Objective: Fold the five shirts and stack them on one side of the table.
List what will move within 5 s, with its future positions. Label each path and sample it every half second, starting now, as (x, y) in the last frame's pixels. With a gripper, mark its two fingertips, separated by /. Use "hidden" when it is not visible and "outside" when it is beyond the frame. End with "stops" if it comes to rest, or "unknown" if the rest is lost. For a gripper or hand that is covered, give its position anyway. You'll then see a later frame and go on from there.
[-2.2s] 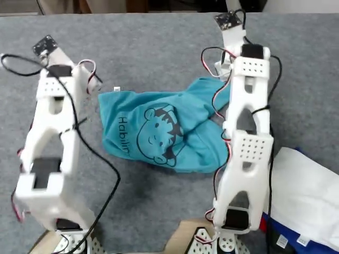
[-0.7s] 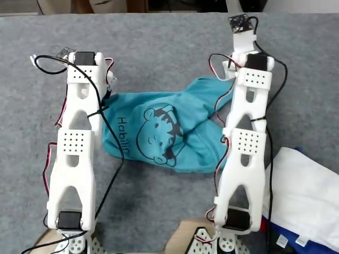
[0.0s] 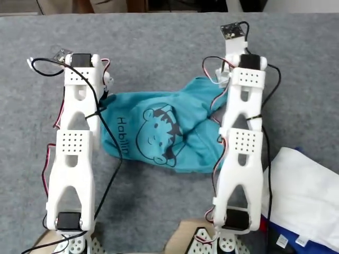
teal T-shirt: (168, 126) (168, 126) (168, 126) (168, 126) (168, 126) (168, 126) (168, 125) (168, 120) (173, 77) (191, 90) (184, 103)
left gripper: (106, 100)/(102, 103) (106, 100)/(102, 103) (106, 100)/(102, 103) (106, 100)/(102, 103) (106, 100)/(102, 103) (106, 100)/(102, 103) (105, 98)/(102, 100) (102, 86)/(99, 89) (89, 33)/(85, 38) (7, 36)/(2, 40) (40, 53)/(35, 56)
right gripper: (222, 93)/(234, 95) (219, 94)/(230, 96) (226, 94)/(237, 96) (227, 94)/(237, 96) (227, 94)/(235, 96) (226, 95)/(231, 95) (226, 90)/(231, 90) (225, 65)/(229, 66) (254, 1)/(261, 2) outside outside

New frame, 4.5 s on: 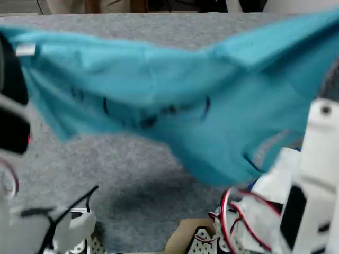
teal T-shirt: (191, 90) (184, 103) (177, 116) (165, 109) (162, 120) (162, 134) (164, 138) (166, 142) stops
left gripper: (7, 36)/(2, 40) (40, 53)/(35, 56) (73, 70)/(68, 72) (72, 47)/(67, 49) (84, 74)/(79, 77) (89, 110)/(85, 114) (93, 135)/(89, 138) (97, 160)/(93, 162) (95, 163)/(89, 167) (90, 158)/(78, 167) (87, 127)/(77, 135)
right gripper: outside outside (252, 11)/(258, 11) (231, 20)/(237, 20) (230, 68)/(235, 67) (230, 120)/(235, 119) (232, 156)/(237, 154) (235, 192)/(239, 190) (235, 192)/(240, 190) (232, 195)/(244, 190) (226, 144)/(238, 140)

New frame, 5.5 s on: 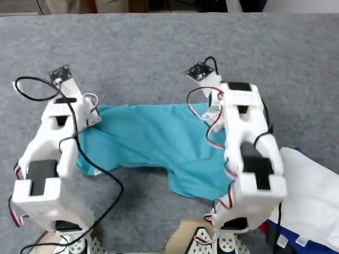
teal T-shirt: (164, 143) (164, 143) (164, 143) (164, 143) (164, 143) (164, 143) (163, 142) (160, 140) (158, 137) stops
left gripper: (102, 119)/(92, 128) (94, 108)/(83, 116) (87, 107)/(75, 115) (85, 143)/(74, 151) (84, 161)/(74, 169) (84, 161)/(74, 169) (84, 161)/(74, 169) (84, 161)/(74, 169) (84, 161)/(74, 169) (84, 161)/(74, 169) (80, 150)/(70, 159)
right gripper: (213, 132)/(225, 126) (222, 123)/(233, 118) (229, 121)/(241, 116) (226, 162)/(234, 153) (212, 202)/(214, 187) (204, 200)/(204, 188) (204, 185)/(204, 180) (204, 160)/(204, 155) (203, 137)/(202, 131) (193, 120)/(193, 110) (217, 116)/(221, 106)

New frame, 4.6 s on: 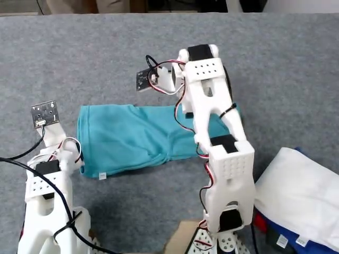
teal T-shirt: (157, 136) (157, 136) (157, 136) (157, 136) (157, 136) (154, 136) (147, 135) (134, 132) (142, 131) (157, 130) (163, 129)
left gripper: (84, 161)/(74, 169) (79, 148)/(68, 156) (82, 138)/(66, 147) (86, 135)/(66, 142) (91, 135)/(70, 142) (94, 137)/(77, 141) (83, 134)/(76, 136) (77, 122)/(72, 123) (117, 119)/(112, 120) (164, 115)/(159, 115) (184, 116)/(179, 116)
right gripper: (191, 116)/(191, 106) (223, 115)/(229, 106) (246, 119)/(255, 116) (253, 120)/(265, 121) (253, 120)/(265, 121) (253, 120)/(265, 121) (253, 120)/(265, 121) (254, 119)/(265, 120) (252, 120)/(264, 121) stops

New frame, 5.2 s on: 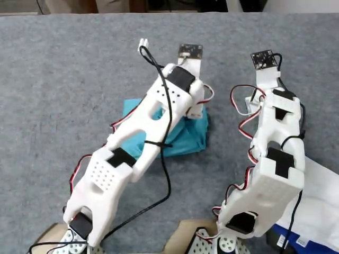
left gripper: (189, 120)/(183, 119) (193, 103)/(180, 103) (172, 109)/(161, 111) (177, 116)/(167, 117) (186, 129)/(176, 128) (185, 123)/(174, 123) (179, 111)/(168, 111) (180, 124)/(173, 123) (188, 138)/(183, 136) (201, 134)/(190, 132) (138, 107)/(128, 108)

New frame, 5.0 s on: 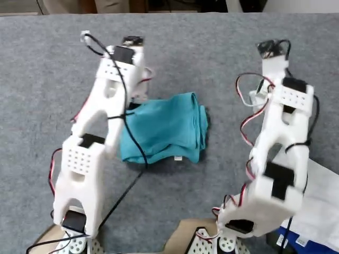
teal T-shirt: (164, 129) (164, 129) (165, 129) (166, 129) (166, 130) (167, 130) (167, 131) (167, 131) (167, 131) (168, 132) (182, 134)
left gripper: (138, 107)/(128, 108) (126, 111)/(115, 112) (122, 112)/(112, 114) (119, 113)/(109, 115) (117, 113)/(106, 115) (115, 113)/(105, 114) (113, 112)/(103, 114) (107, 110)/(96, 112) (105, 110)/(95, 112) stops
right gripper: (254, 116)/(265, 117) (193, 108)/(204, 103) (196, 102)/(206, 99) (199, 97)/(208, 94) (202, 102)/(211, 98) (205, 114)/(214, 109) (207, 126)/(218, 120) (217, 171)/(229, 165) (196, 160)/(211, 157) (179, 144)/(195, 143) (192, 143)/(207, 142)

